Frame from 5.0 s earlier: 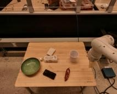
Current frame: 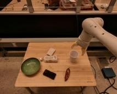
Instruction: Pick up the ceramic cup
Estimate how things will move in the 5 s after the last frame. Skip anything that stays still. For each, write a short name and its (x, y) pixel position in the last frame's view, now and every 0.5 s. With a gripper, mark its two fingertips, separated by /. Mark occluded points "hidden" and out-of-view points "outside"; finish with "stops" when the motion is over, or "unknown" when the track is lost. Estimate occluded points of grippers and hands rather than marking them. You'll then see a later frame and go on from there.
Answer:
robot's right gripper: (82, 55)/(72, 48) (83, 55)/(72, 49) (83, 55)/(72, 49) (83, 55)/(72, 50) (83, 55)/(72, 51) (83, 56)/(72, 52) (83, 56)/(72, 52) (83, 56)/(72, 53) (82, 56)/(72, 53) stops

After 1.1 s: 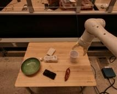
robot's right gripper: (83, 55)/(73, 49) (83, 55)/(72, 50) (83, 56)/(72, 51) (83, 56)/(72, 52) stops

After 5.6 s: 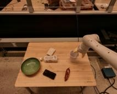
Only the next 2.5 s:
translucent white cup: (74, 56) (74, 56) (74, 56) (74, 56) (73, 56) (73, 53)
robot's right gripper: (82, 57)/(73, 53) (82, 58)/(73, 54) (82, 58)/(73, 55) (80, 57)/(74, 55) (78, 56)/(76, 55) (78, 53)/(76, 52)

